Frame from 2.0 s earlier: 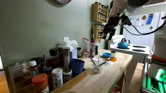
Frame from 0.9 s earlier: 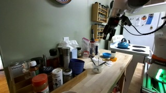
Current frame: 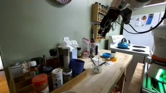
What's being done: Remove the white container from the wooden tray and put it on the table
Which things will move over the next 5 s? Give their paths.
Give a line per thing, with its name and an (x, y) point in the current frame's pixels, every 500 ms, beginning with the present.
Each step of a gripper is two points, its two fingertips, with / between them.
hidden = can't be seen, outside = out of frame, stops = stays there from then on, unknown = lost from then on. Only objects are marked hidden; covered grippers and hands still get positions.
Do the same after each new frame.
white cylindrical container: (58, 79) (58, 79) (58, 79) (58, 79) (58, 79) (58, 79) (58, 79) (58, 79) (57, 79) (55, 81) (53, 82)
gripper: (103, 37)/(99, 34) (93, 39)/(91, 37) (93, 39)/(90, 37) (92, 39)/(90, 36) (85, 44)/(84, 44) (72, 48)/(72, 54) (66, 53)/(64, 61) (63, 58)/(61, 68) (60, 65)/(57, 77) (56, 72)/(53, 81) (58, 71)/(55, 81)

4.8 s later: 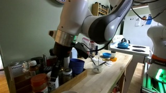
white cylindrical container: (53, 82) (53, 82) (53, 82) (52, 81) (52, 75) (61, 53) (74, 51) (86, 49) (87, 50) (86, 50) (84, 54)
gripper: (55, 72)/(53, 80) (58, 68)/(55, 81) (56, 69)/(52, 83) (54, 73)/(52, 81) (52, 66)/(49, 73) (63, 44)/(61, 48) (70, 41)/(68, 45) (86, 42)/(85, 45) (89, 45)/(86, 48) (86, 45)/(83, 47) (85, 51)/(81, 52)

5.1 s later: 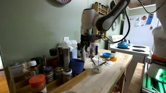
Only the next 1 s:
white cylindrical container: (83, 55) (82, 56) (82, 58)
gripper: (85, 51)/(81, 53) (84, 52)/(80, 53) (84, 54)/(78, 56)

